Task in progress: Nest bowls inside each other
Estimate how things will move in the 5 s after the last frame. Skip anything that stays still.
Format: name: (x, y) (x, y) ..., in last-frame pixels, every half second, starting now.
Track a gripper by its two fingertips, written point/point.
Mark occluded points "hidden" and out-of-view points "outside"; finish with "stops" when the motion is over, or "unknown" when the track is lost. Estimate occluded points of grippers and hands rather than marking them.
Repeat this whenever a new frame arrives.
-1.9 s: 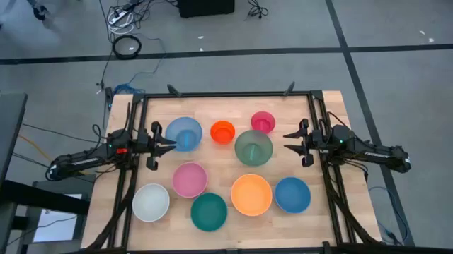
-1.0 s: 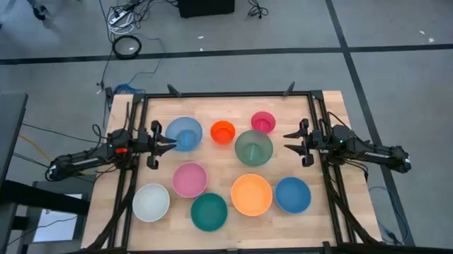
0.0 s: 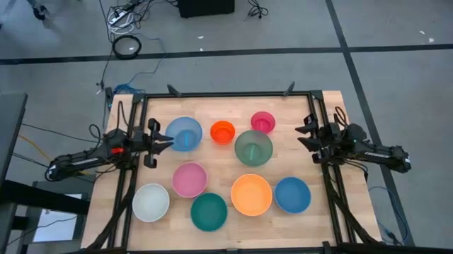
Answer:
translucent green bowl: (253, 148) (253, 148) (253, 148) (253, 148) (253, 148) (253, 148) (255, 148) (251, 149) (218, 133) (198, 129) (182, 128)
robot's left gripper: (173, 139)/(173, 143) (167, 134)/(167, 138) (174, 126)/(175, 129) (181, 132)/(183, 138) (182, 130)/(183, 135) (179, 130)/(181, 136) (178, 131)/(179, 137) (172, 130)/(174, 136) (174, 118)/(176, 124) (168, 118)/(169, 123) (168, 118)/(169, 124)
robot's right gripper: (297, 138)/(295, 129) (291, 126)/(290, 120) (280, 118)/(281, 115) (265, 130)/(268, 124) (274, 139)/(280, 134) (269, 146)/(275, 142) (268, 148)/(271, 146) (260, 138)/(260, 138) (225, 119)/(225, 119) (200, 110)/(200, 110) (190, 112)/(190, 112)

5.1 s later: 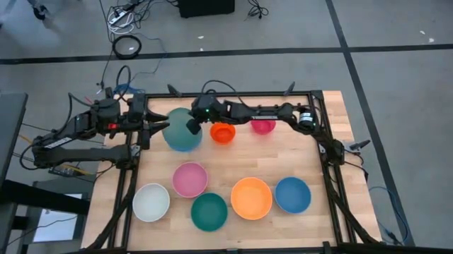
robot's left gripper: (168, 118)/(169, 124) (169, 120)/(169, 126) (167, 124)/(168, 129) (167, 124)/(168, 129) (167, 124)/(168, 129) (167, 124)/(168, 129) (167, 124)/(168, 129) (163, 129)/(165, 134) (162, 129)/(163, 134) (164, 133)/(165, 138) (164, 133)/(165, 138)
robot's right gripper: (190, 113)/(190, 113) (188, 118)/(190, 116) (189, 116)/(192, 112) (195, 117)/(197, 114) (197, 125)/(198, 123) (200, 128)/(201, 127) (200, 129)/(200, 129) (207, 137)/(207, 137) (247, 170)/(248, 168) (253, 182)/(254, 173) (253, 189)/(255, 181)

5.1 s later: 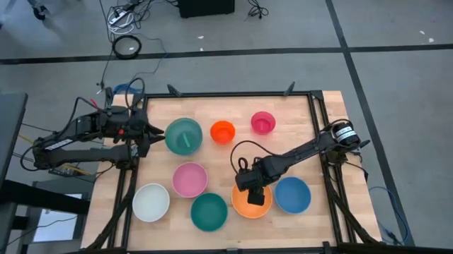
large orange bowl: (252, 197) (252, 197) (252, 196) (249, 193) (231, 177) (203, 147) (183, 129) (181, 129) (182, 132) (181, 136) (181, 136)
robot's left gripper: (164, 133)/(165, 138) (164, 133)/(165, 138) (164, 133)/(165, 138) (164, 133)/(165, 138) (164, 132)/(165, 137) (165, 130)/(166, 135) (165, 128)/(167, 133) (164, 125)/(165, 130) (157, 118)/(158, 123) (157, 118)/(158, 124) (156, 122)/(157, 128)
robot's right gripper: (253, 189)/(254, 181) (249, 188)/(249, 180) (251, 179)/(252, 171) (251, 179)/(252, 177) (240, 164)/(240, 164) (208, 123)/(208, 123) (187, 113)/(187, 113) (187, 118)/(187, 118) (191, 119)/(191, 119) (190, 122)/(192, 120) (192, 144)/(194, 140)

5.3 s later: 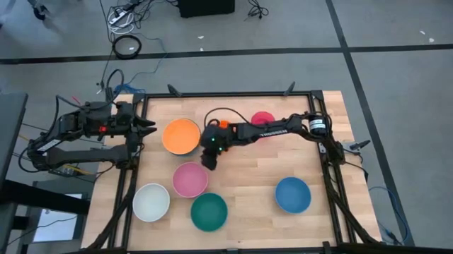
light pink bowl: (190, 180) (190, 180) (190, 180) (190, 180) (190, 180) (191, 179) (197, 182) (186, 167) (178, 154) (179, 146) (180, 138)
dark green bowl: (209, 212) (209, 212) (209, 212) (209, 212) (209, 212) (209, 212) (212, 216) (216, 221) (219, 226) stops
robot's right gripper: (201, 158)/(203, 154) (203, 168)/(206, 161) (203, 172)/(206, 165) (203, 173)/(207, 166) (201, 173)/(205, 167) (204, 173)/(207, 168) (205, 170)/(205, 169) (195, 159)/(195, 159) (187, 130)/(187, 130) (191, 122)/(191, 121) (189, 126)/(191, 123)

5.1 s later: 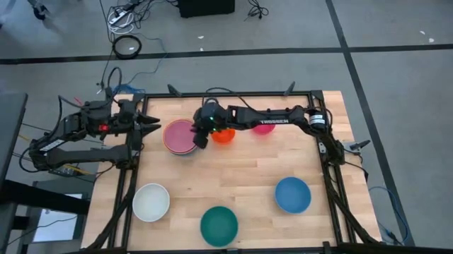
white bowl: (151, 202) (151, 202) (151, 202) (151, 203) (151, 204) (151, 204) (163, 183) (172, 151) (177, 139) stops
robot's left gripper: (160, 121)/(161, 127) (155, 155)/(157, 158) (154, 175)/(154, 179) (152, 179)/(151, 185) (154, 182)/(153, 188) (158, 189)/(158, 191) (168, 177)/(168, 177) (171, 130)/(171, 130) (175, 121)/(175, 121) (176, 118)/(177, 121) (171, 123)/(173, 129)
robot's right gripper: (191, 131)/(192, 127) (230, 136)/(231, 131) (253, 146)/(255, 141) (254, 149)/(256, 144) (253, 149)/(255, 144) (253, 149)/(255, 144) (253, 147)/(255, 142) (251, 143)/(254, 139) (251, 143)/(254, 139) (251, 144)/(253, 140) (242, 173)/(243, 169)

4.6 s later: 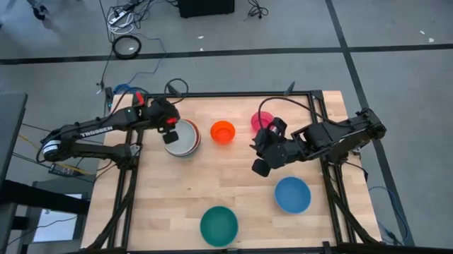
dark green bowl: (219, 226) (219, 226) (219, 226) (219, 226) (219, 226) (219, 226) (217, 225) (215, 229) (211, 234) stops
robot's left gripper: (175, 118)/(177, 122) (171, 123)/(174, 129) (172, 135)/(173, 141) (176, 153)/(175, 159) (176, 159)/(174, 165) (176, 161)/(174, 167) (176, 158)/(175, 164) (180, 171)/(179, 177) (180, 181)/(179, 187) (181, 199)/(180, 206) (191, 209)/(191, 215)
robot's right gripper: (251, 145)/(253, 141) (239, 178)/(240, 174) (237, 194)/(238, 188) (233, 212)/(234, 206) (229, 213)/(230, 208) (233, 213)/(234, 207) (234, 214)/(235, 209) (232, 213)/(233, 207) (228, 218)/(229, 212) (236, 169)/(238, 161) (254, 148)/(256, 140)

